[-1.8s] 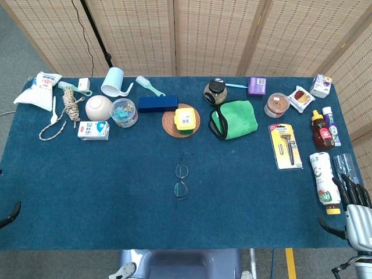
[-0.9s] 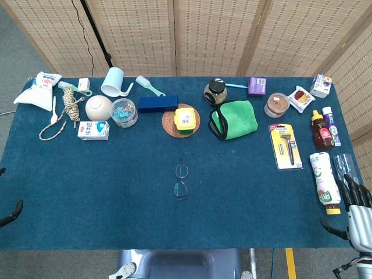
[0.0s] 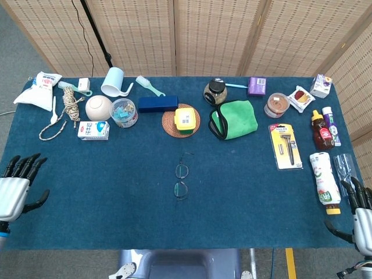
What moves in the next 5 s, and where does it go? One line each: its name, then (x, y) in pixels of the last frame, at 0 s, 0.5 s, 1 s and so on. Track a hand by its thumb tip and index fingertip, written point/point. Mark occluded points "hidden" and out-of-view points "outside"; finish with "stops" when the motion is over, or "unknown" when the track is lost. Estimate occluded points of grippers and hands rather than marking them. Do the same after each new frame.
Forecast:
thin black-framed eyeglasses: (182, 178) (182, 178) (182, 178) (182, 178) (182, 178) (182, 178) (182, 178) (181, 179) (173, 178) (163, 180) (161, 181)
left robot hand: (48, 190)/(46, 158) (86, 186)/(93, 156) (121, 187)/(133, 158) (147, 205)/(165, 179) (160, 217)/(180, 198) (180, 220)/(197, 216) (192, 216)/(202, 213) (180, 201)/(188, 197) (159, 194)/(166, 189) (139, 194)/(147, 190) (142, 201)/(153, 186)
right robot hand: (325, 221)/(342, 181) (328, 223)/(345, 182) (330, 224)/(349, 184) (334, 226)/(353, 186) (334, 227)/(355, 187) (337, 228)/(358, 188) (341, 228)/(363, 189) stops

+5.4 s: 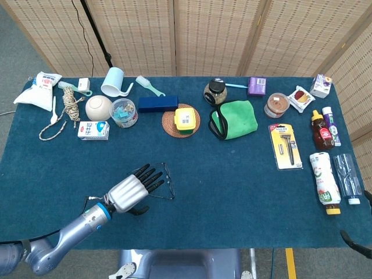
thin black-framed eyeglasses: (161, 181) (161, 181) (161, 181) (161, 181) (160, 181) (156, 185) (153, 188) stops
left robot hand: (148, 208)/(164, 181) (159, 203)/(175, 179) (161, 199)/(178, 180) (165, 195)/(178, 179) (166, 191)/(175, 181) (165, 191)/(172, 184) (160, 190)/(171, 180) (150, 187)/(167, 169) (124, 182)/(141, 161) (121, 181)/(135, 163) (128, 186)/(142, 169)
right robot hand: (341, 231)/(364, 191) (343, 230)/(367, 191) (344, 230)/(369, 191) (346, 232)/(371, 192) (346, 232)/(371, 193) (347, 233)/(371, 194) (347, 233)/(371, 194) (344, 233)/(370, 193) (340, 231)/(364, 192) stops

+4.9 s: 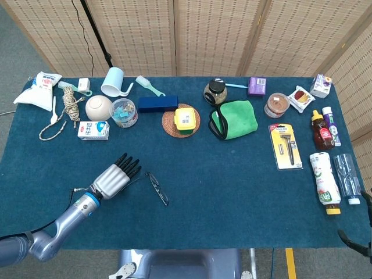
thin black-framed eyeglasses: (153, 188) (156, 189) (159, 191) (159, 191) (160, 189) (156, 184) (146, 180) stops
left robot hand: (127, 184)/(141, 167) (134, 191)/(150, 174) (145, 196)/(162, 179) (163, 200)/(182, 182) (174, 193)/(193, 174) (169, 178)/(185, 157) (156, 173)/(171, 150) (146, 179)/(163, 153) (134, 189)/(151, 161) (126, 196)/(144, 169) (129, 195)/(146, 170)
right robot hand: (338, 230)/(361, 191) (341, 232)/(365, 193) (344, 234)/(368, 195) (347, 236)/(370, 197) (353, 238)/(371, 199) (349, 236)/(369, 197) (334, 232)/(352, 192) (323, 230)/(336, 188) (320, 229)/(332, 187) (322, 229)/(336, 188) (326, 230)/(341, 190)

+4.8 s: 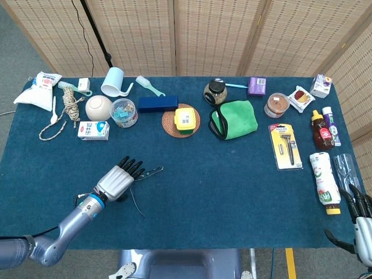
thin black-framed eyeglasses: (144, 181) (144, 181) (145, 180) (144, 179) (139, 182) (133, 198) (139, 195) stops
left robot hand: (127, 195)/(145, 169) (132, 194)/(146, 171) (134, 193)/(146, 171) (133, 190)/(144, 172) (131, 188)/(141, 175) (132, 193)/(143, 182) (137, 192)/(153, 171) (141, 194)/(157, 170) (152, 200)/(162, 174) (155, 200)/(164, 176) (148, 204)/(159, 181)
right robot hand: (325, 230)/(339, 189) (328, 231)/(344, 190) (329, 231)/(345, 191) (330, 231)/(346, 191) (330, 232)/(347, 191) (331, 233)/(348, 192) (333, 233)/(350, 193) stops

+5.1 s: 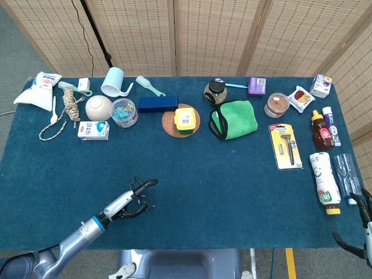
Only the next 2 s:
left robot hand: (146, 205)/(158, 183) (146, 204)/(156, 183) (142, 199)/(152, 177) (102, 186)/(108, 161) (57, 190)/(54, 161)
right robot hand: (333, 233)/(351, 194) (334, 234)/(352, 194) (335, 232)/(354, 193) (335, 229)/(353, 189) (333, 224)/(348, 184)

